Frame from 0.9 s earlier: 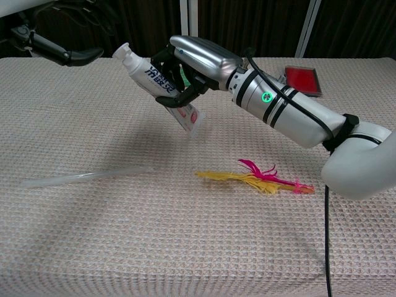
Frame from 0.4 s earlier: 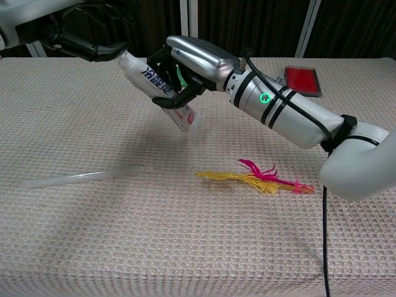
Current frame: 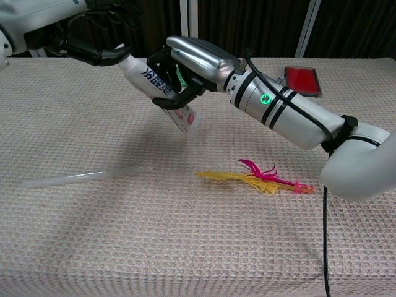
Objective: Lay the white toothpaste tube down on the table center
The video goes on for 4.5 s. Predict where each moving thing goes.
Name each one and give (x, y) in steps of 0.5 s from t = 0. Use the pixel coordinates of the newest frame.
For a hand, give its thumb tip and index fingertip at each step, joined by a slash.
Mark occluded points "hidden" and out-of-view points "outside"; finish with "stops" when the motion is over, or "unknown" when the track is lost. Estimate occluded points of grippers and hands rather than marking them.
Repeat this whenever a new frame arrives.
white toothpaste tube: (159, 89) (159, 89) (158, 93) (159, 95) (160, 95) (171, 93) (200, 99) (227, 111) (225, 108) (225, 108)
left robot hand: (131, 50)/(136, 28) (128, 54)/(135, 30) (120, 51)/(126, 27) (118, 48)/(123, 26) (119, 49)/(124, 29) (103, 45)/(108, 22) (68, 43)/(75, 18) (47, 54)/(56, 31) (36, 50)/(43, 24) outside
right robot hand: (153, 101)/(152, 69) (154, 101)/(152, 69) (155, 106)/(152, 72) (155, 109)/(152, 73) (158, 109)/(154, 73) (170, 107)/(164, 73) (202, 110)/(190, 85) (231, 119)/(213, 97) (262, 110)/(236, 67) (366, 64)/(375, 15)

